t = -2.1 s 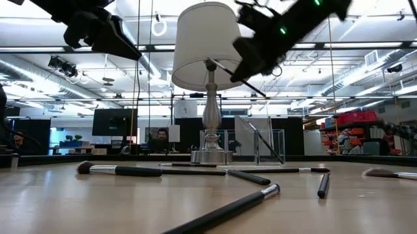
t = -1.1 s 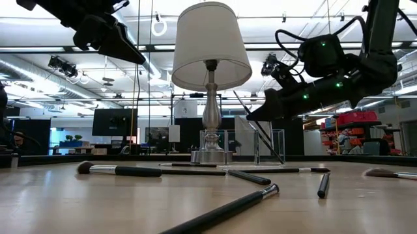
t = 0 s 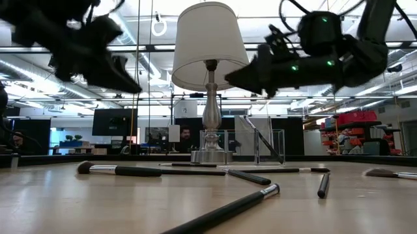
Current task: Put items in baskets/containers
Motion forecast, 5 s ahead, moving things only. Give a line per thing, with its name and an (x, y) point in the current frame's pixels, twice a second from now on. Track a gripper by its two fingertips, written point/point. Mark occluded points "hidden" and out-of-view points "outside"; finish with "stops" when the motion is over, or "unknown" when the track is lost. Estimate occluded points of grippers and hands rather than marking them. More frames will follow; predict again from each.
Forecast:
robot's left gripper: (142, 92)/(138, 93) (155, 111)/(152, 110) (175, 140)/(173, 141) (173, 167)/(171, 168) (182, 156)/(180, 158) (188, 153)/(184, 155) (187, 154)/(182, 155) (190, 155)/(184, 158) (188, 168)/(180, 172) (174, 175)/(171, 175) (174, 181)/(173, 181)
robot's right gripper: (224, 77)/(227, 81) (196, 67)/(202, 71) (197, 71)/(202, 73) (198, 77)/(203, 79) (198, 78)/(203, 80) (199, 81)/(204, 83) (199, 83)/(204, 85) (199, 82)/(204, 84) (198, 76)/(203, 78) stops

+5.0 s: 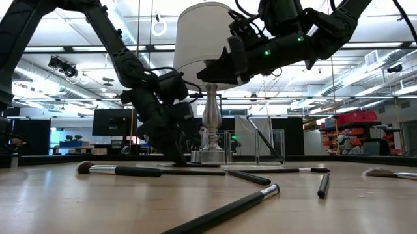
thin black makeup brush: (189, 165) (196, 167) (201, 168) (202, 169) (202, 169) (202, 169) (199, 155) (199, 150) stops
robot's left gripper: (174, 181)/(173, 181) (180, 185)/(179, 185) (185, 187)/(183, 187) (185, 188)/(182, 189) (186, 187)/(184, 188) (174, 171)/(169, 173) (176, 169)/(171, 172) (183, 164)/(179, 166) (185, 162)/(181, 164) (186, 145)/(182, 146) (182, 149)/(179, 150)
robot's right gripper: (197, 76)/(201, 78) (204, 99)/(205, 103) (208, 158)/(209, 158) (202, 173)/(204, 171) (213, 185)/(213, 184) (211, 182)/(211, 182) (199, 153)/(199, 153) (200, 149)/(200, 149) stops

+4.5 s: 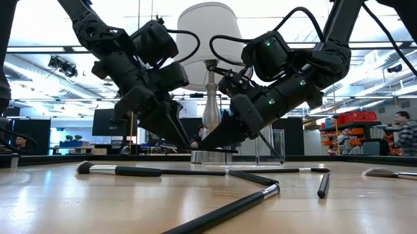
thin black makeup brush: (199, 150) (198, 148) (198, 146) (197, 136) (196, 104) (197, 100) (201, 114) (206, 126) (212, 138) (214, 143) (214, 143)
robot's left gripper: (186, 145)/(182, 146) (182, 149)/(179, 150) (180, 149)/(179, 150) (167, 133)/(166, 133) (178, 81)/(177, 82) (188, 98)/(186, 99) (195, 107)/(194, 108) (205, 121)/(200, 124) (189, 75)/(185, 83) (132, 93)/(129, 95) (149, 101)/(145, 99)
robot's right gripper: (199, 148)/(200, 148) (199, 147)/(199, 147) (198, 146)/(198, 146) (198, 146)/(200, 146) (203, 154)/(205, 154) (237, 96)/(237, 98) (257, 58)/(258, 62) (257, 61)/(257, 64) (256, 59)/(256, 62) (252, 53)/(252, 57) (245, 40)/(246, 44)

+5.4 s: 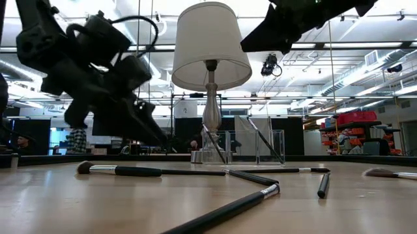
fine-tipped black makeup brush: (181, 172) (181, 172) (183, 171) (174, 156) (175, 148) (178, 145) (180, 145) (182, 146) (184, 147) (191, 135) (207, 107)
robot's left gripper: (166, 143)/(157, 145) (170, 179)/(161, 185) (167, 185)/(166, 186) (162, 158)/(161, 159) (172, 146)/(171, 146) (175, 143)/(174, 144) (177, 141)/(176, 142) (180, 137)/(177, 141) (177, 129)/(171, 137) (151, 63)/(149, 64) (158, 54)/(155, 54)
robot's right gripper: (241, 45)/(242, 49) (235, 59)/(236, 62) (233, 54)/(234, 57) (209, 82)/(210, 85) (180, 139)/(183, 140) (178, 145)/(180, 146) (180, 146)/(180, 146) (184, 150)/(184, 150) (183, 149)/(183, 149) (188, 118)/(188, 118) (224, 58)/(224, 58)

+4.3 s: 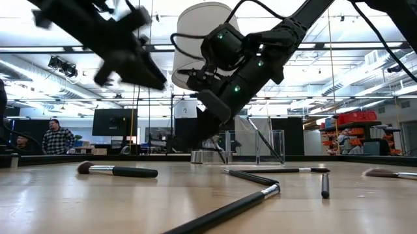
fine-tipped black makeup brush: (184, 146) (200, 118) (217, 89) (233, 61) (233, 58) (233, 55) (233, 55) (232, 54) (231, 63) (231, 88) (233, 116)
robot's left gripper: (166, 83)/(163, 89) (149, 66)/(146, 67) (174, 48)/(171, 47) (213, 56)/(212, 54) (222, 43)/(220, 39) (222, 37)/(220, 33) (222, 32)/(220, 29) (221, 31)/(221, 29) (220, 35)/(220, 35) (221, 61)/(221, 61) (227, 96)/(227, 96)
robot's right gripper: (184, 146)/(184, 146) (210, 72)/(210, 72) (236, 58)/(236, 58) (231, 60)/(231, 60) (231, 59)/(231, 59) (231, 53)/(231, 53) (231, 56)/(231, 56) (231, 55)/(231, 55) (230, 60)/(231, 62) (245, 45)/(249, 48) (251, 38)/(254, 43)

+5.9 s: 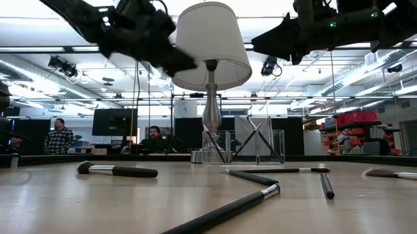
slim black makeup brush: (326, 185) (327, 185) (328, 185) (317, 184) (279, 163) (244, 123) (235, 102) (229, 98) (229, 97) (225, 90) (222, 83)
black makeup brush with silver ferrule: (220, 213) (220, 213) (220, 213) (222, 213) (175, 218) (101, 224) hidden hidden hidden hidden hidden
small black makeup brush: (247, 176) (247, 176) (247, 176) (246, 176) (226, 175) (185, 173) (169, 172) stops
small black makeup brush: (253, 176) (253, 176) (253, 176) (253, 176) (237, 175) (207, 173) (194, 172) (189, 172) (192, 172) (190, 172) (188, 172)
robot's left gripper: (198, 67)/(194, 62) (168, 92)/(155, 88) (167, 97)/(155, 92) (172, 89)/(161, 83) (176, 82)/(165, 75) (202, 100)/(197, 94) (224, 106)/(223, 103) (223, 109)/(223, 105) (222, 110)/(222, 110) (220, 114)/(221, 114) (222, 96)/(222, 95)
robot's right gripper: (251, 42)/(253, 48) (257, 40)/(250, 51) (324, 156)/(295, 154) (334, 194)/(310, 189) (284, 177)/(282, 177) (256, 139)/(256, 139) (241, 102)/(241, 101) (235, 98)/(234, 98) (232, 96)/(232, 96) (227, 79)/(224, 74) (295, 63)/(296, 61)

